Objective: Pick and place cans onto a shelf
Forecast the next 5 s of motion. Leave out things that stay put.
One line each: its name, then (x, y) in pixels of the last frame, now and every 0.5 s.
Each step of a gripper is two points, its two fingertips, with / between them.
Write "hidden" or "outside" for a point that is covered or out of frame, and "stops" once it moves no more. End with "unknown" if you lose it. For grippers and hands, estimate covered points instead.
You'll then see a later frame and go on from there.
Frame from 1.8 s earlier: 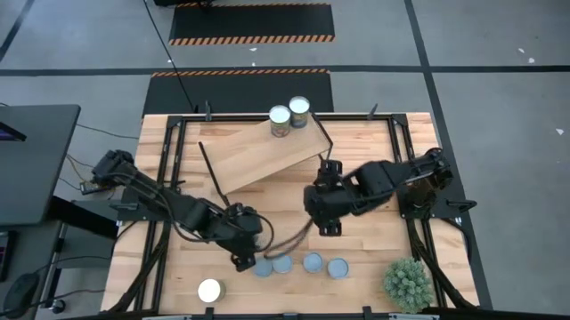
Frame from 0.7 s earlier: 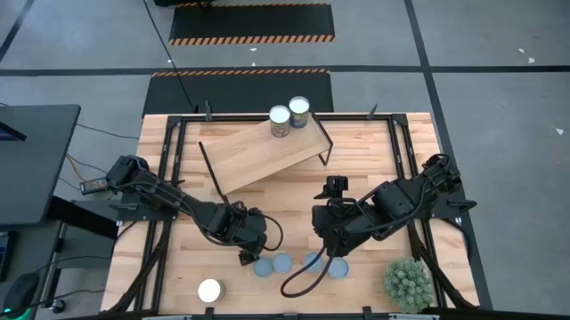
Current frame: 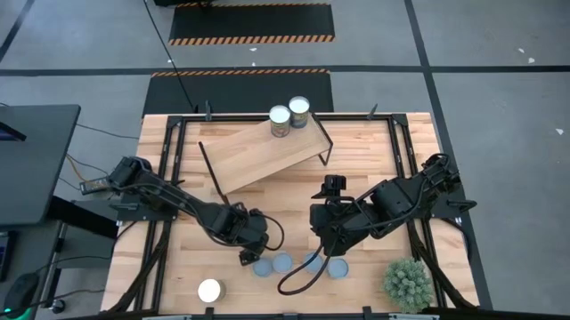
tall can with yellow label: hidden hidden hidden hidden (267, 136) (261, 130) stops
robot's left gripper: (249, 225)/(256, 248) (251, 230)/(257, 252) (257, 227)/(262, 245) (277, 187)/(286, 203) (263, 139)/(272, 153) (251, 118)/(258, 132) (253, 116)/(259, 131) (261, 120)/(266, 137) (260, 117)/(266, 137) (263, 108)/(270, 128) (266, 146)/(270, 168)
robot's right gripper: (312, 228)/(313, 198) (317, 226)/(317, 196) (332, 203)/(335, 172) (340, 190)/(343, 158) (344, 185)/(347, 155) (339, 170)/(346, 144) (335, 166)/(343, 141) (335, 166)/(343, 141) (335, 167)/(343, 142) (334, 166)/(342, 142) (334, 171)/(341, 146)

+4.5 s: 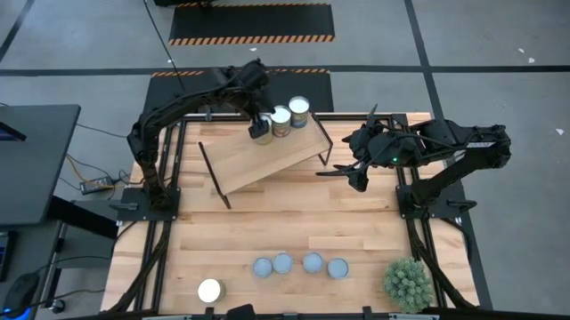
robot's left gripper: (262, 109)/(269, 129) (267, 140)/(271, 162) (262, 195)/(266, 221) (235, 243)/(247, 268) (211, 273)/(224, 297) (191, 258)/(208, 277) (192, 262)/(208, 280) (194, 278)/(208, 298) (191, 291)/(202, 314) (193, 290)/(206, 311) (199, 286)/(208, 309)
robot's right gripper: (334, 166)/(342, 142) (334, 171)/(341, 145) (337, 181)/(341, 154) (339, 197)/(340, 168) (341, 202)/(341, 173) stops

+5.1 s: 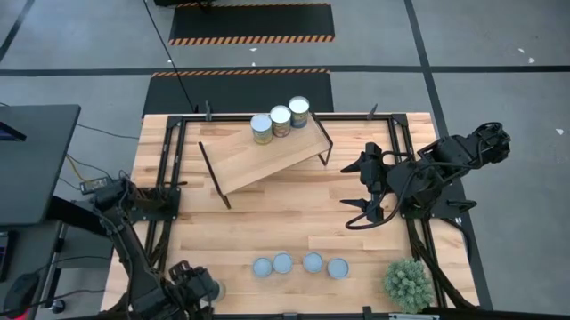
tall can with shiny lid: (212, 291) (212, 291) (212, 291) (212, 291) (212, 291) (216, 287) (227, 261) (242, 244) (251, 233) (253, 231) (256, 232)
robot's left gripper: (199, 285)/(208, 309) (195, 272)/(208, 291) (199, 271)/(209, 288) (202, 275)/(207, 286) (204, 280)/(207, 287) (210, 281)/(210, 281) (224, 252)/(224, 252) (242, 233)/(242, 233) (251, 223)/(251, 223) (251, 220)/(252, 222) (253, 216)/(257, 226)

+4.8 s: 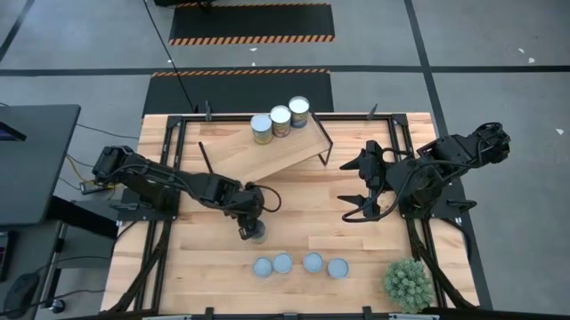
tall can with shiny lid: (256, 232) (256, 232) (256, 232) hidden hidden hidden (262, 224) (261, 199) (250, 160) (242, 138) (241, 134)
robot's left gripper: (252, 213)/(255, 219) (251, 218)/(260, 237) (254, 221)/(262, 243) (254, 216)/(261, 239) (256, 221)/(262, 244) (256, 223)/(263, 246) (257, 221)/(263, 238) (263, 192)/(266, 210) (247, 147)/(249, 165) (238, 126)/(240, 142) (240, 122)/(241, 138)
robot's right gripper: (338, 198)/(340, 169) (338, 198)/(340, 169) (338, 198)/(340, 169) (337, 198)/(339, 169) (337, 198)/(339, 169) (337, 198)/(339, 169) (337, 198)/(339, 169) (335, 190)/(339, 162) (333, 183)/(338, 155) stops

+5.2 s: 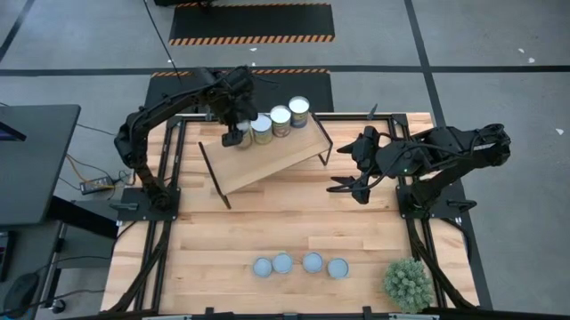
robot's left gripper: (241, 124)/(242, 141) (242, 126)/(244, 145) (242, 120)/(246, 141) (246, 107)/(253, 132) (253, 167)/(260, 193) (250, 217)/(255, 243) (252, 230)/(251, 250) (242, 218)/(242, 234) (235, 210)/(237, 225) (234, 208)/(236, 223) (234, 214)/(236, 228)
robot's right gripper: (331, 178)/(337, 152) (331, 178)/(337, 152) (330, 178)/(337, 152) (332, 183)/(335, 155) (337, 206)/(336, 178) (339, 247)/(336, 220) (335, 271)/(335, 245) (334, 281)/(333, 254) (335, 283)/(335, 256) (337, 280)/(339, 255) (333, 269)/(333, 251)

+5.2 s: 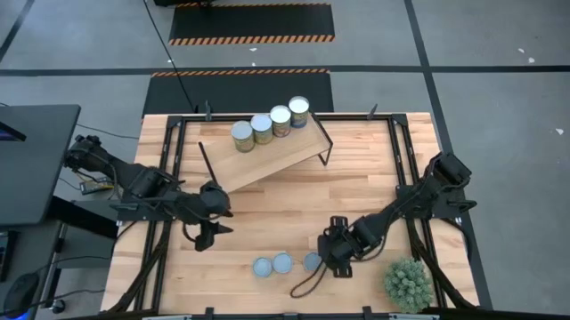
short silver can: hidden (333, 210) (320, 169) (310, 144) (309, 140) stops
robot's left gripper: (233, 216)/(233, 230) (240, 206)/(239, 215) (248, 174)/(250, 181) (249, 168)/(251, 175) (249, 168)/(251, 175) (249, 168)/(251, 175) (249, 169)/(251, 175) (249, 171)/(251, 177) stops
robot's right gripper: (331, 260)/(330, 242) (334, 218)/(332, 201) (318, 175)/(314, 158) (313, 148)/(309, 132) (313, 144)/(309, 128) (315, 145)/(310, 125) (318, 142)/(313, 122) (317, 146)/(310, 126) (315, 145)/(308, 124) (317, 144)/(312, 120) (328, 145)/(326, 121)

